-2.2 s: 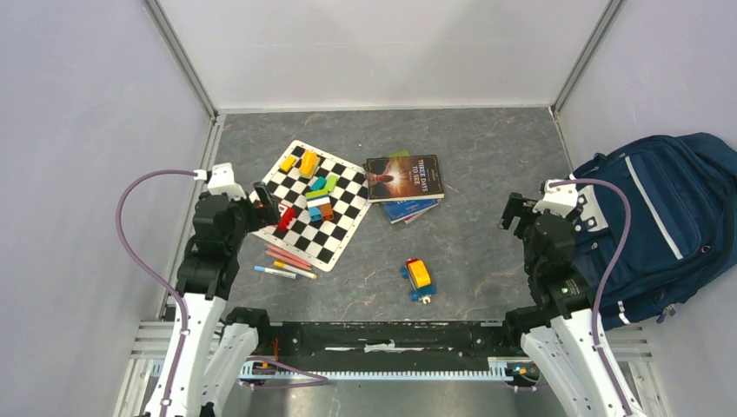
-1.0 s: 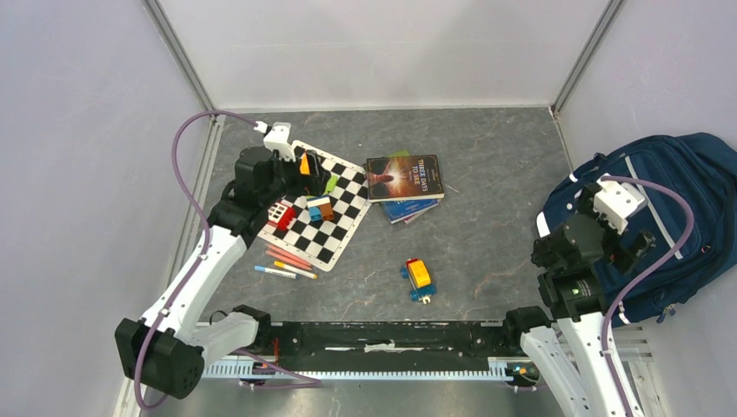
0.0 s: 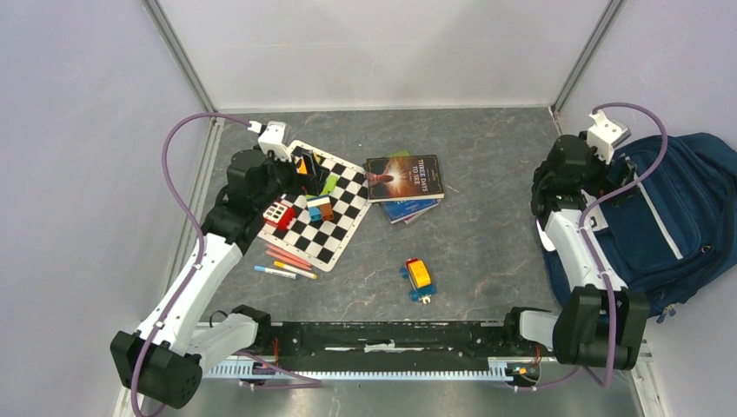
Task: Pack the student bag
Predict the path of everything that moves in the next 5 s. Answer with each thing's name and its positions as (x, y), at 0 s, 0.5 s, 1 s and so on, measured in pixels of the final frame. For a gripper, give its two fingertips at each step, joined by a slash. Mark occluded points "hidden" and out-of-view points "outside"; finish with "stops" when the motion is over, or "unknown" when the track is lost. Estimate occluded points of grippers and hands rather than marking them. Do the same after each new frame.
navy blue backpack: (646, 227) (646, 228) (643, 233) (636, 229) (604, 207) (525, 228) (518, 231) (518, 232) (518, 232) (522, 233) (527, 233)
robot's left gripper: (298, 165)/(328, 170) (302, 164)/(331, 170) (301, 163)/(330, 170) (309, 167)/(338, 176) (333, 177)/(359, 191) (349, 184)/(373, 202) (341, 182)/(368, 193) (333, 185)/(362, 194) stops
robot's right gripper: (609, 165)/(639, 187) (602, 162)/(630, 182) (622, 170)/(623, 171) (601, 168)/(601, 168) (537, 172)/(537, 172) (483, 196)/(483, 196) (458, 196)/(495, 189) (462, 202)/(494, 193) (447, 203)/(477, 193) (458, 203)/(486, 198) (471, 203)/(473, 203)

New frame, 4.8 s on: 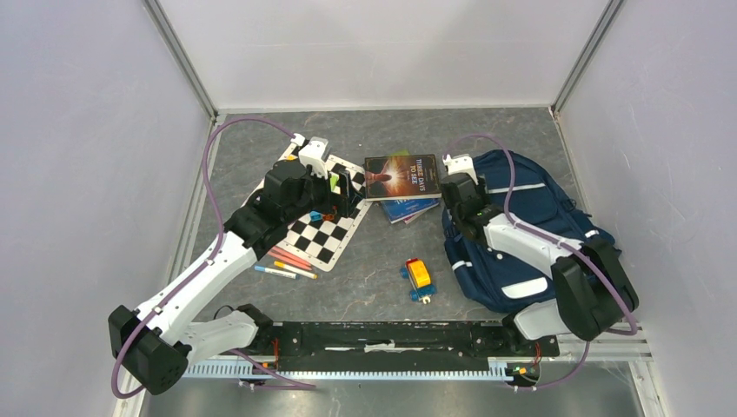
navy blue backpack: (525, 234) (529, 232) (509, 222) (478, 222) (473, 232) (473, 235) (473, 235) (472, 235) (472, 235) (472, 230) (484, 196)
robot's left gripper: (332, 187)/(361, 195) (332, 187)/(361, 195) (348, 193)/(373, 206) (360, 196)/(382, 210) (371, 201)/(392, 211) (382, 207)/(405, 207) (388, 197)/(410, 197) (394, 164)/(421, 169) (403, 172)/(427, 179) (419, 177)/(419, 177) (427, 150)/(428, 150)
robot's right gripper: (462, 203)/(482, 199) (481, 194)/(481, 194) (465, 190)/(465, 190) (436, 205)/(436, 205) (431, 225)/(431, 225) (438, 198)/(473, 186) (476, 172)/(508, 176) (501, 161)/(531, 170) (540, 223)/(570, 241) (542, 235)/(546, 238) (568, 160)/(568, 160)

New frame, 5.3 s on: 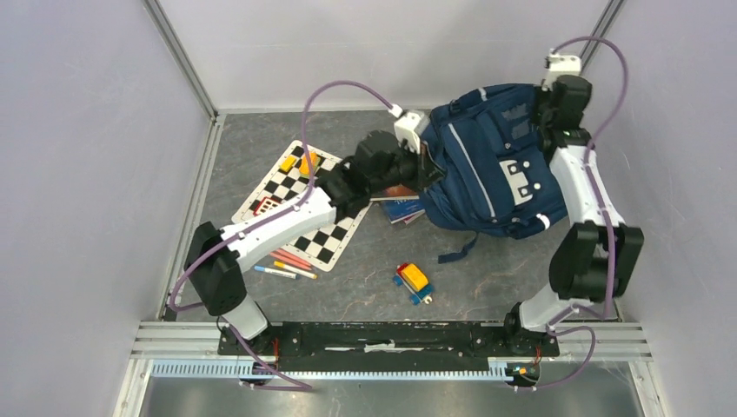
navy blue backpack: (496, 162) (504, 198) (507, 212) stops
robot's left gripper: (446, 175)/(447, 175) (475, 245)/(482, 250) (417, 240)/(443, 257) (348, 193)/(376, 197) (339, 192)/(368, 197) stops
robot's right gripper: (543, 104)/(543, 104) (493, 126)/(506, 122) (475, 124)/(509, 113) (436, 178)/(453, 167) (434, 176)/(439, 172) (430, 179)/(434, 176) (430, 179)/(433, 177) (430, 187)/(433, 185) (429, 189)/(434, 185) (429, 184)/(429, 184) (429, 191)/(430, 191)

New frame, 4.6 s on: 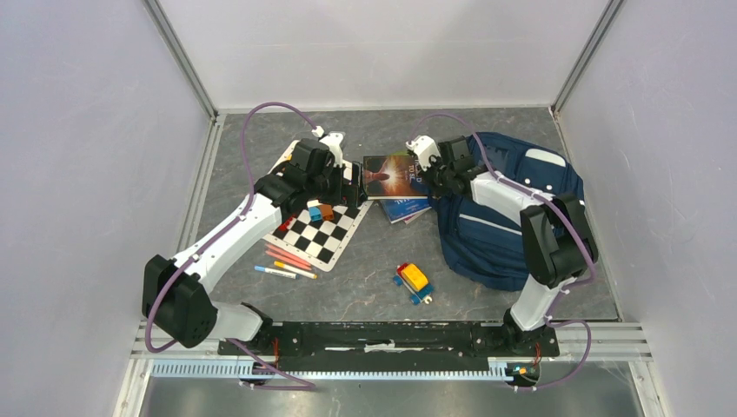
navy blue backpack: (508, 211) (508, 211) (508, 211) (508, 211) (508, 212) (511, 217) (512, 223) (512, 229) (506, 236) stops
robot's left gripper: (337, 192)/(366, 197) (337, 192)/(366, 197) (337, 192)/(366, 197) (337, 192)/(366, 197) (337, 192)/(366, 197) (337, 192)/(366, 197) (344, 198)/(371, 203) (375, 225)/(401, 227) (399, 239)/(422, 239) (414, 251)/(433, 250) (416, 256)/(437, 252)
robot's right gripper: (427, 186)/(427, 186) (429, 191)/(432, 187) (426, 182)/(432, 176) (427, 185)/(432, 181) (433, 185)/(433, 185) (434, 197)/(434, 197) (436, 212)/(436, 212) (429, 233)/(429, 233) (427, 251)/(427, 251) (432, 254)/(432, 254) (431, 256)/(431, 256)

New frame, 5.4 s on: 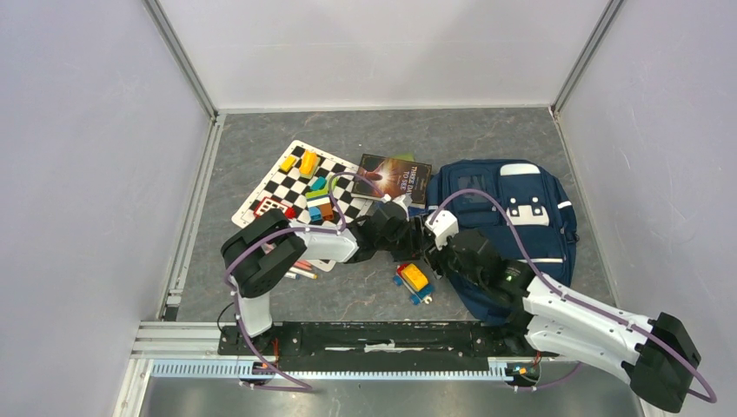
navy blue backpack: (504, 240) (504, 240) (504, 240) (504, 239) (504, 236) (501, 229) (498, 222) (495, 216) (493, 220) stops
yellow and blue toy car: (413, 282) (413, 282) (413, 282) (413, 282) (413, 282) (413, 282) (409, 292) (405, 299) stops
robot's left gripper: (421, 257)/(439, 253) (433, 253)/(435, 253) (432, 254)/(432, 254) (432, 254)/(432, 254) (432, 254)/(432, 254) (435, 248)/(435, 248) (442, 255)/(442, 255) (413, 270)/(436, 277) (406, 237)/(429, 256) (419, 239)/(434, 256) (432, 240)/(443, 254)
robot's right gripper: (425, 257)/(440, 244) (435, 250)/(461, 237) (454, 256)/(480, 246) (455, 250)/(475, 243) (463, 249)/(463, 249) (466, 234)/(466, 234) (467, 230)/(467, 230) (465, 213)/(465, 213) (466, 217)/(466, 217) stops

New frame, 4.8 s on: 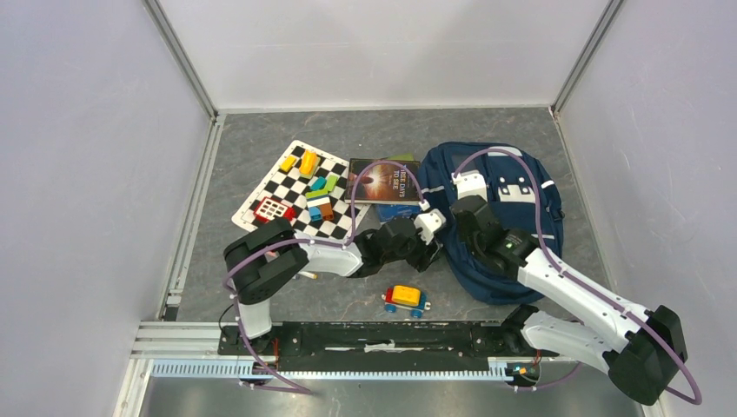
navy blue backpack: (493, 222) (493, 222) (496, 223) (496, 224) (496, 225) (495, 226) (495, 228) (497, 228) (500, 225) (483, 233) (471, 245)
robot's left gripper: (426, 240)/(439, 256) (439, 246)/(440, 248) (437, 253)/(437, 253) (441, 263)/(441, 263) (447, 270)/(447, 270) (448, 284)/(448, 284) (459, 297)/(459, 297) (473, 304)/(473, 304) (467, 289)/(467, 289) (438, 261)/(438, 261) (395, 274)/(395, 274)
robot's right gripper: (467, 219)/(467, 219) (466, 220)/(466, 220) (465, 227)/(465, 227) (462, 232)/(462, 232) (462, 232)/(462, 232) (461, 232)/(461, 232) (459, 232)/(460, 232) (460, 231)/(460, 231) (474, 199)/(475, 199) (448, 167)/(448, 167) (432, 206)/(465, 199)

